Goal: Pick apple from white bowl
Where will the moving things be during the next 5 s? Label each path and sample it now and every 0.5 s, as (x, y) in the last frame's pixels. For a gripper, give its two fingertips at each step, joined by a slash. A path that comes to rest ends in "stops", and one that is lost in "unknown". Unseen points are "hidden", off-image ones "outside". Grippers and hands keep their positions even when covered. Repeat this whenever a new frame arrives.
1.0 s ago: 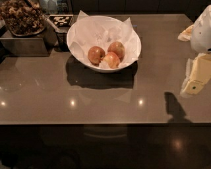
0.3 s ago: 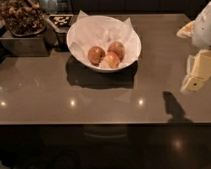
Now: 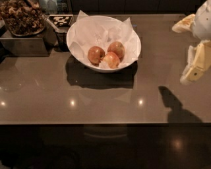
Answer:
robot gripper with cream fingers: (173, 29)/(183, 82) (162, 20)/(173, 64) (161, 19)/(167, 57) (147, 21)/(154, 52) (134, 22)/(141, 47) (119, 17)/(128, 41) (109, 15)/(120, 39) (103, 17)/(115, 41) (104, 21)/(117, 45) (110, 26)/(125, 50) (111, 31)/(126, 54)

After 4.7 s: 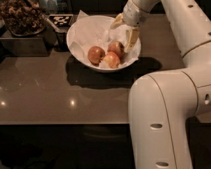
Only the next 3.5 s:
red apple: (116, 50) (116, 50) (116, 50) (116, 50) (116, 50) (117, 49) (118, 47) (118, 45)
robot gripper with cream fingers: (112, 27)/(126, 51) (111, 33)/(126, 56) (110, 37)/(124, 59) (110, 40)/(123, 60) (109, 44)/(121, 62) (110, 44)/(121, 58) (111, 41)/(121, 56) (111, 39)/(121, 54)

